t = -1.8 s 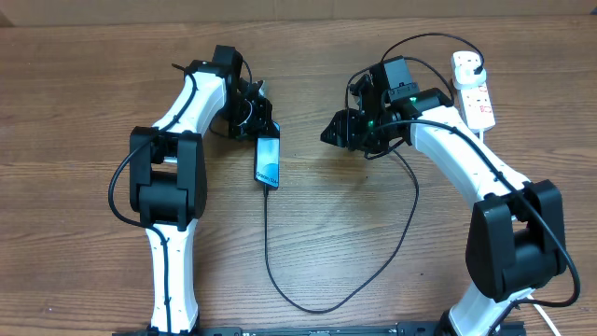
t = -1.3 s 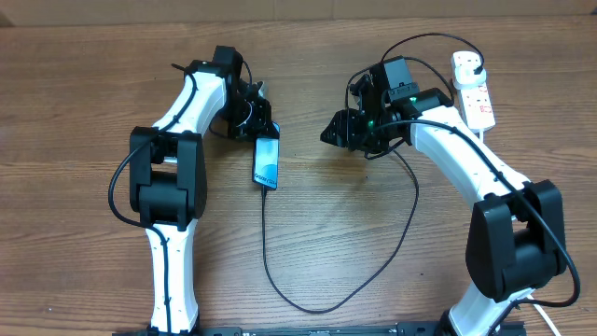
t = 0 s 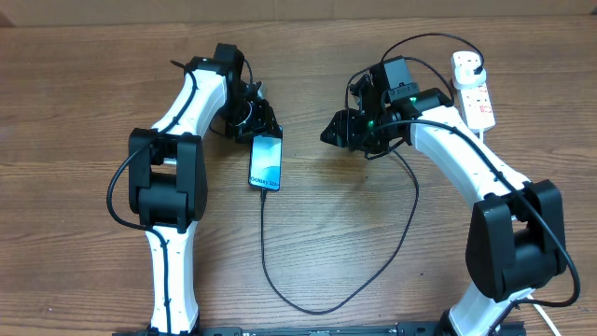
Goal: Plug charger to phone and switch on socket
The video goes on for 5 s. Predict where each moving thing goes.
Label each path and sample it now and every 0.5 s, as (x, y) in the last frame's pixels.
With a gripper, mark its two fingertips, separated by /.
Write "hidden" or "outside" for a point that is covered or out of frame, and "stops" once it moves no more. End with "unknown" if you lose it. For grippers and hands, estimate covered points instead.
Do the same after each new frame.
robot's left gripper: (262, 140)/(277, 136) (261, 140)/(276, 136) (254, 142)/(270, 138) (247, 142)/(262, 140) (223, 76)/(244, 74) (196, 76)/(224, 74) (177, 96)/(233, 92) stops
robot's right gripper: (325, 139)/(345, 142) (325, 140)/(345, 143) (326, 141)/(346, 144) (326, 141)/(346, 144) (363, 106)/(385, 111) (461, 73)/(484, 86) (488, 75)/(515, 92) (494, 65)/(522, 81) (512, 65)/(541, 83) stops

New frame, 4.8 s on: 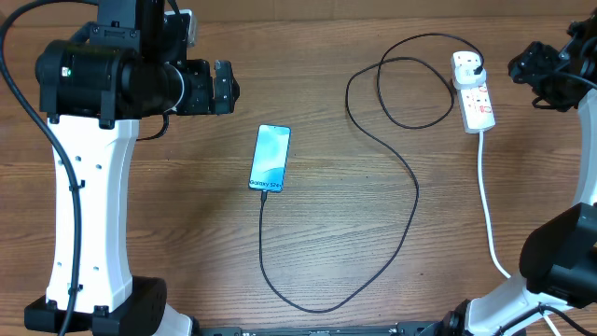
robot's right gripper: (513, 67)/(542, 86) (507, 73)/(536, 92) (502, 75)/(530, 94) (499, 75)/(526, 94) (501, 77)/(529, 96) (494, 85)/(521, 103) (489, 90)/(516, 106) stops

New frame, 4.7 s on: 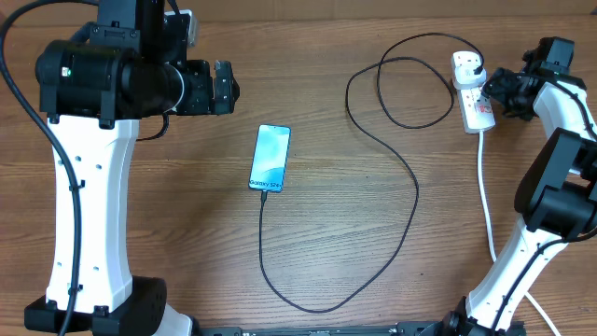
robot's right gripper: (487, 88)/(513, 102) (486, 89)/(512, 104) (485, 89)/(511, 103) (482, 88)/(507, 102) (484, 91)/(511, 105) (515, 61)/(545, 79) (544, 22)/(575, 47) outside/(521, 5) (378, 69)/(433, 63) (360, 144)/(412, 139) (360, 147)/(411, 142)

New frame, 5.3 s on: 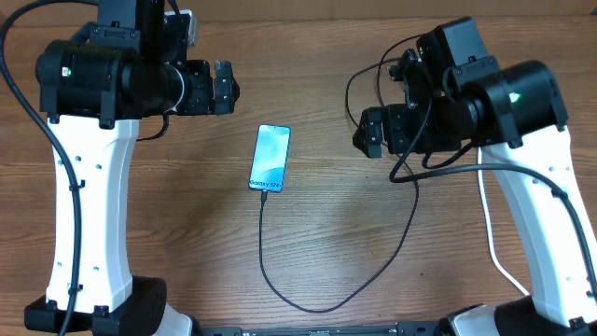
robot's left gripper: (176, 97)/(232, 92) (176, 97)/(232, 92) (176, 97)/(232, 92) (175, 97)/(232, 92) (175, 97)/(232, 92) (175, 97)/(232, 92) (175, 97)/(232, 92) (175, 97)/(232, 92) (163, 95)/(221, 93) (172, 80)/(228, 85) (147, 141)/(202, 145)
robot's right gripper: (359, 142)/(410, 136) (366, 129)/(416, 116) (387, 156)/(437, 140) (391, 188)/(436, 173) (394, 197)/(438, 181) (390, 202)/(434, 188) stops

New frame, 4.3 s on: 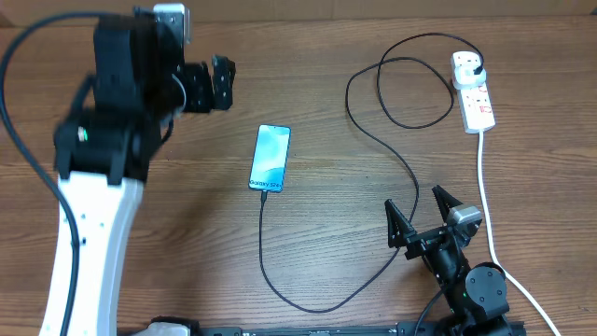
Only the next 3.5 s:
robot's left gripper: (170, 69)/(227, 69) (154, 121)/(209, 125) (159, 167)/(212, 178) (169, 190)/(219, 202) stops

